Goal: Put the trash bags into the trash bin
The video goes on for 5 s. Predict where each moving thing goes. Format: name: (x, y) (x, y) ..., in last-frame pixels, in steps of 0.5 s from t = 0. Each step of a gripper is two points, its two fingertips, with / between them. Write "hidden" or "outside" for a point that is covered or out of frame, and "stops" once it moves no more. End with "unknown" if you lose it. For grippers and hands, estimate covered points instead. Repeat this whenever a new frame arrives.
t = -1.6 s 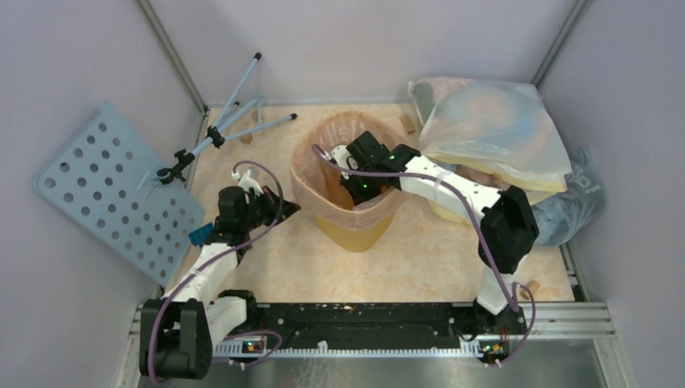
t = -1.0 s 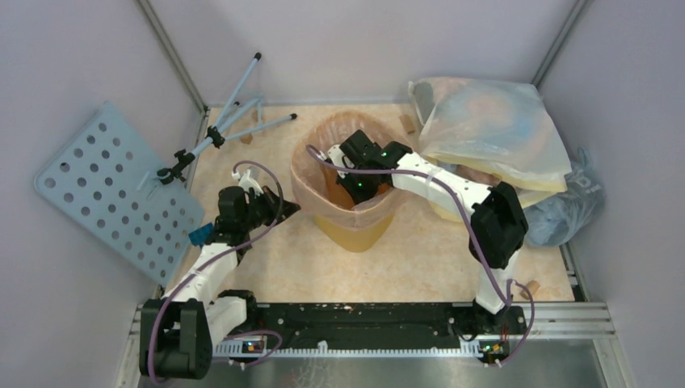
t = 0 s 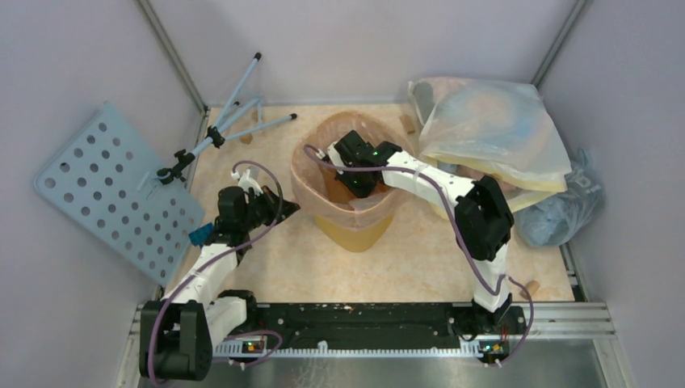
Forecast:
robot's right gripper: (358, 195)/(359, 195) (369, 183)/(369, 183) (369, 181)/(370, 181) (347, 212)/(347, 211) (379, 195)/(379, 194) (360, 221)/(360, 221) (373, 212)/(373, 212) (370, 218)/(371, 217) stops

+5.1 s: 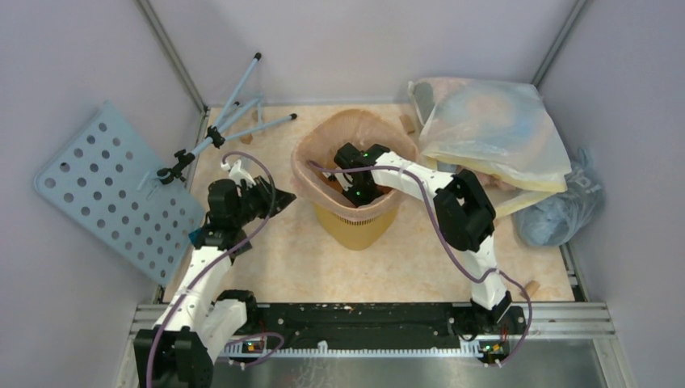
yellow trash bin with pink liner bag: (354, 177) (354, 177) (354, 177) (354, 177) (354, 177) (354, 177) (351, 174) (347, 160) (351, 133) (352, 123) (352, 123)
robot's left gripper: (292, 197)/(294, 195) (290, 194)/(293, 193) (288, 192)/(290, 191) (272, 184)/(282, 182) stops
robot's right gripper: (369, 219)/(369, 219) (369, 215)/(369, 215) (369, 205)/(369, 205) (356, 161)/(374, 147) (384, 123)/(405, 111) (382, 131)/(395, 123) (384, 129)/(387, 127) (382, 123)/(383, 122) (390, 95)/(390, 95) (378, 80)/(405, 75) (416, 86)/(449, 80)

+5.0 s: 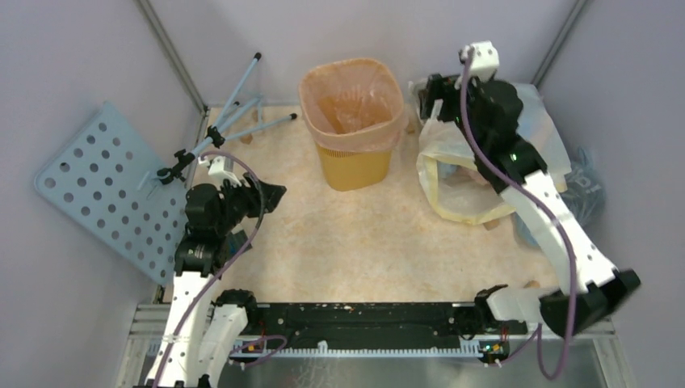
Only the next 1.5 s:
robot's left gripper: (271, 190)/(284, 187) (274, 210)/(294, 204) (248, 206)/(272, 197) (238, 206)/(265, 198)
robot's right gripper: (420, 90)/(453, 85) (429, 177)/(459, 174) (443, 184)/(473, 187) (460, 187)/(489, 191)

